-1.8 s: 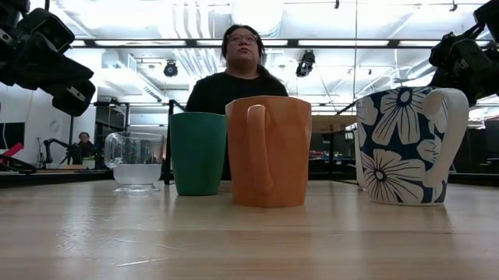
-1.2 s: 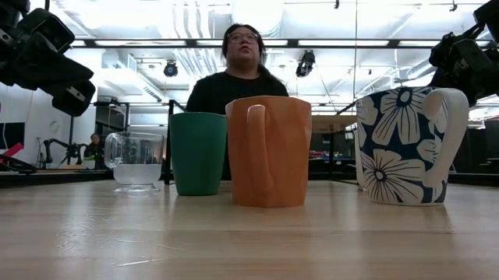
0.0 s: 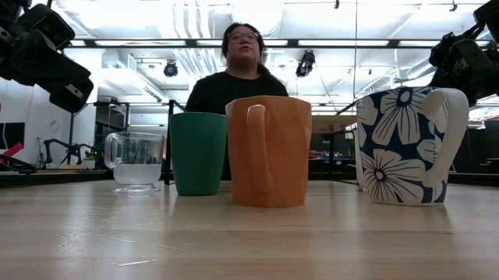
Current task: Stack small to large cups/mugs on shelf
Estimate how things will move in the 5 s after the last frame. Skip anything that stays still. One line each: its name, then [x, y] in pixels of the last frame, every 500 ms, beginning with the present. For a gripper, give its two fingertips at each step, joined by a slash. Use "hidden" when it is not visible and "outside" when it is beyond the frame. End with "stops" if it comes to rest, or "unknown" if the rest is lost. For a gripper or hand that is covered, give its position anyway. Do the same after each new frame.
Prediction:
robot's right gripper: [397, 111]/[397, 111] [397, 112]/[397, 112] [386, 78]/[386, 78] [400, 1]/[400, 1] outside outside outside outside outside [182, 22]/[183, 22] [169, 23]/[169, 23]

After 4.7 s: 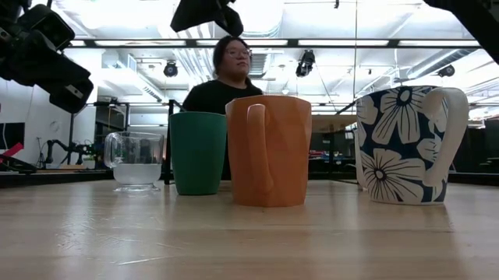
robot's left gripper: [82, 83]/[82, 83] [81, 89]/[81, 89] [81, 101]/[81, 101] [81, 100]/[81, 100] [81, 101]/[81, 101] [81, 101]/[81, 101] [81, 102]/[81, 102] [81, 102]/[81, 102] [81, 103]/[81, 103] [79, 117]/[79, 117] [80, 155]/[80, 155]
robot's right gripper: [175, 26]/[175, 26] [168, 22]/[168, 22] [164, 32]/[164, 33] [164, 35]/[164, 35] [164, 48]/[164, 48] [176, 65]/[176, 65] [200, 78]/[200, 78] [195, 70]/[198, 73] [193, 68]/[200, 76] stops

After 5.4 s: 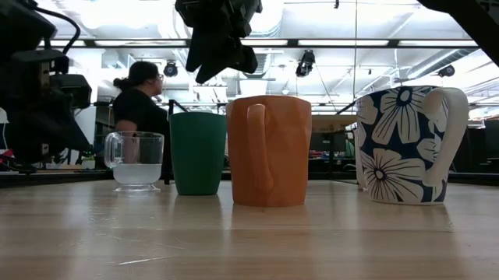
clear glass mug: [136, 161] [136, 161] [136, 161] [147, 161] [164, 161] [181, 161] [188, 161] stops
green plastic cup: [198, 153] [198, 153] [198, 153] [201, 153] [207, 153] [212, 153] stops
robot's left gripper: [81, 156]/[81, 156] [97, 158]/[97, 158] [95, 185]/[95, 185] [131, 172]/[131, 172] [155, 175]/[155, 175] [171, 108]/[171, 108] [158, 35]/[158, 35] [154, 30]/[154, 30] [162, 49]/[162, 49] [162, 44]/[162, 44] [163, 45]/[163, 45]
robot's right gripper: [192, 70]/[199, 79] [192, 69]/[199, 79] [192, 69]/[199, 79] [193, 69]/[200, 79] [196, 70]/[202, 80] [196, 65]/[202, 75] [188, 62]/[195, 72] [192, 76]/[199, 85] [199, 92]/[207, 99] [205, 112]/[214, 119] [204, 117]/[212, 123]

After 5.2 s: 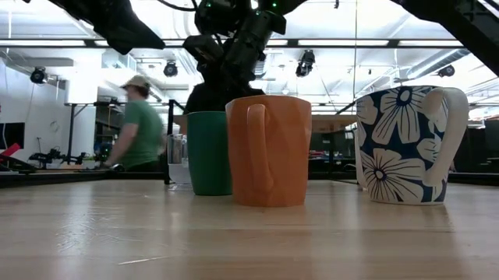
clear glass mug: [188, 161] [189, 161] [190, 160] [189, 160] [195, 159] [198, 159] [200, 158] [203, 158] [211, 145] [230, 114] [256, 90]
green plastic cup: [214, 153] [223, 153] [231, 153] [233, 153] [235, 153] [237, 153] [239, 153] [241, 153] hidden hidden hidden
robot's right gripper: [204, 119]/[213, 125] [204, 133]/[213, 139] [207, 145]/[213, 148] [206, 142]/[211, 145] [214, 146]/[219, 148] [220, 148]/[224, 150] [223, 149]/[227, 150] [225, 148]/[225, 149] [225, 146]/[225, 146] [225, 91]/[225, 91] [262, 84]/[262, 84]

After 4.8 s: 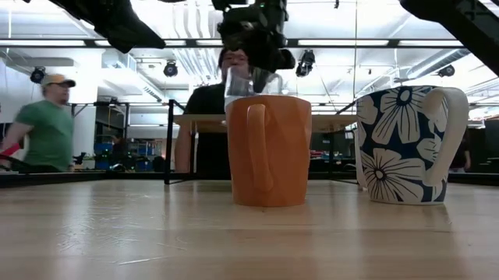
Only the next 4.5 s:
clear glass mug: [249, 96] [265, 80] [280, 64] [288, 72] [308, 78] [329, 85] [336, 91] [335, 96] [332, 100] [326, 104]
robot's right gripper: [259, 91]/[259, 91] [271, 71]/[271, 71] [293, 57]/[293, 57] [300, 69]/[300, 69] [317, 74]/[317, 75] [341, 81]/[341, 81] [347, 86]/[347, 86] [349, 93]/[350, 93] [328, 96]/[328, 96] [330, 101]/[330, 101]

